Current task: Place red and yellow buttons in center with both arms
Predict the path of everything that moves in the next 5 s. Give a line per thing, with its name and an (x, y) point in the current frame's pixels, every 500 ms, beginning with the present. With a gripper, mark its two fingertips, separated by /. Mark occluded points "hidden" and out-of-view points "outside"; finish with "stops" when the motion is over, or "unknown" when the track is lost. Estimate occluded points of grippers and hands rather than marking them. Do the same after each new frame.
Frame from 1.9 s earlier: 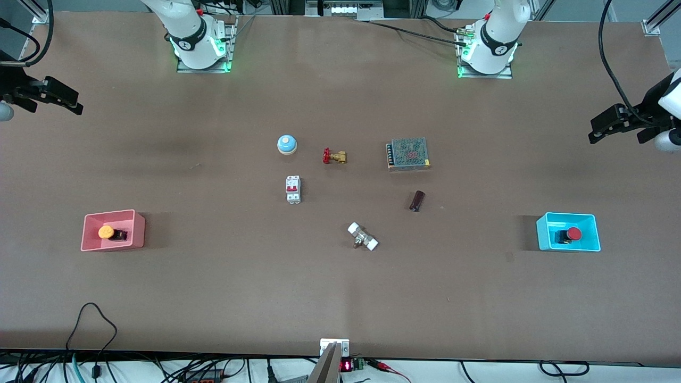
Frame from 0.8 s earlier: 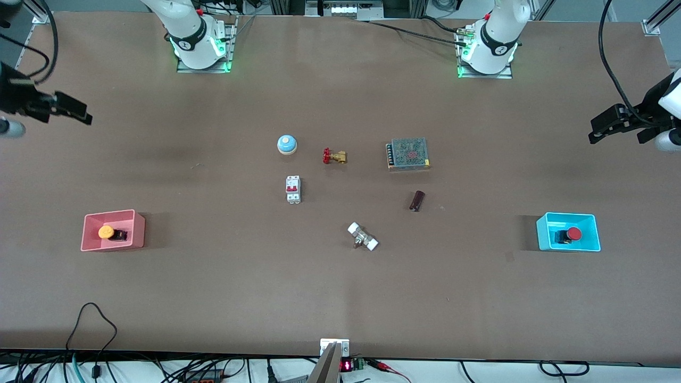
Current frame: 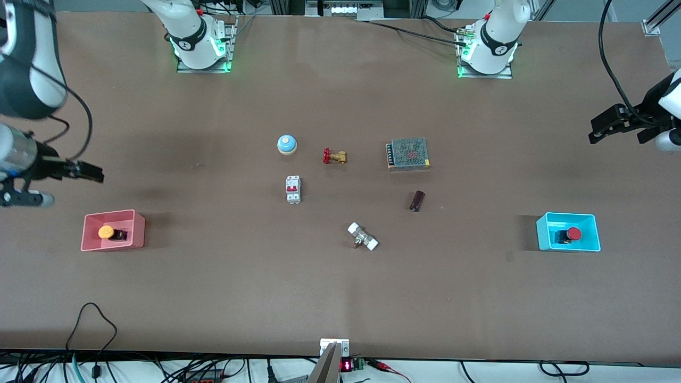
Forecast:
yellow push button: (112, 233) (112, 233) (112, 233) (112, 233) (112, 233) (112, 233) (112, 233) (110, 234) (103, 232) (90, 226) (104, 222)
red push button: (569, 235) (569, 235) (569, 235) (569, 235) (569, 235) (569, 235) (569, 235) (572, 236) (565, 235) (545, 229) (506, 226)
robot's left gripper: (592, 140)/(637, 140) (582, 154)/(625, 155) (569, 192)/(607, 192) (578, 215)/(613, 215) (572, 229)/(604, 229) (562, 234)/(592, 235) (560, 234)/(589, 234) (564, 234)/(580, 234) (578, 235)/(592, 236) (566, 225)/(581, 227) (497, 221)/(511, 221)
robot's right gripper: (62, 175)/(99, 178) (79, 209)/(112, 211) (80, 223)/(112, 221) (84, 231)/(116, 227) (88, 231)/(119, 227) (89, 234)/(120, 230) (94, 234)/(120, 231) (100, 234)/(116, 232) (102, 234)/(115, 233) (86, 228)/(100, 227) (90, 219)/(103, 218)

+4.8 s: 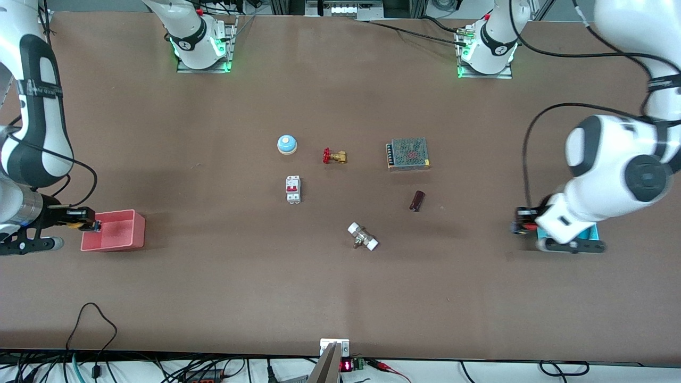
yellow push button: (85, 223) (141, 220) (202, 212) (242, 206) stops
red push button: (526, 227) (469, 226) (460, 227) (454, 228) stops
robot's left gripper: (518, 222)/(533, 222) (460, 224)/(473, 223) (450, 226)/(462, 224) (445, 229)/(470, 224) (469, 231)/(500, 224) (523, 212)/(560, 209) (549, 192)/(590, 191) (569, 167)/(613, 166) (581, 151)/(628, 151) stops
robot's right gripper: (77, 222)/(91, 221) (136, 218)/(148, 217) (210, 206)/(222, 207) (233, 207)/(245, 208) (238, 207)/(249, 207) (234, 207)/(253, 207) (217, 211)/(248, 212) (168, 189)/(203, 193) (112, 180)/(149, 189) (26, 168)/(66, 175) (28, 155)/(69, 160)

